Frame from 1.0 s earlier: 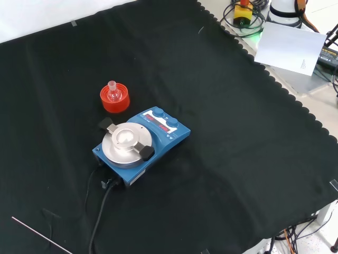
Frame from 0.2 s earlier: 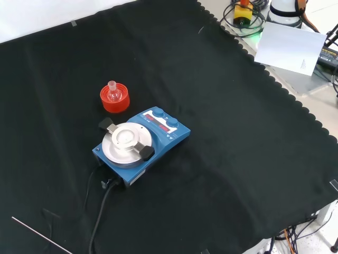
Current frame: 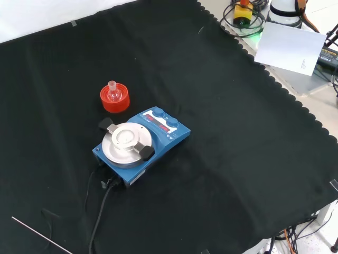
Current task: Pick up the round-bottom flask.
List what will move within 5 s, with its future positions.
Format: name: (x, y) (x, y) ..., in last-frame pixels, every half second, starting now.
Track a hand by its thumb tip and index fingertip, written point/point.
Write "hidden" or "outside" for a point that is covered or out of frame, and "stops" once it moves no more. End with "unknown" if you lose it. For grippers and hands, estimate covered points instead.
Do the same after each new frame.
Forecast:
white five-fingered robot hand: outside outside outside outside (136, 29)/(107, 23) (131, 40)/(102, 35) (129, 61)/(101, 57) (129, 71)/(101, 68) (129, 78)/(103, 76) (128, 83)/(102, 81) (125, 85)/(100, 83)

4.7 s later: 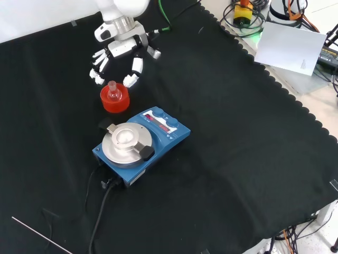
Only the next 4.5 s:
round-bottom glass flask: (114, 93) (114, 93) (114, 93) (114, 93) (114, 92) (113, 92) (113, 92) (113, 91) (111, 87) (110, 80)
white five-fingered robot hand: (127, 85)/(101, 83) (125, 86)/(100, 84) (123, 87)/(99, 85) (120, 88)/(98, 86) (118, 87)/(98, 86) (116, 87)/(99, 86) (115, 86)/(101, 85) (116, 86)/(105, 84) (117, 83)/(105, 80) (118, 76)/(105, 72)

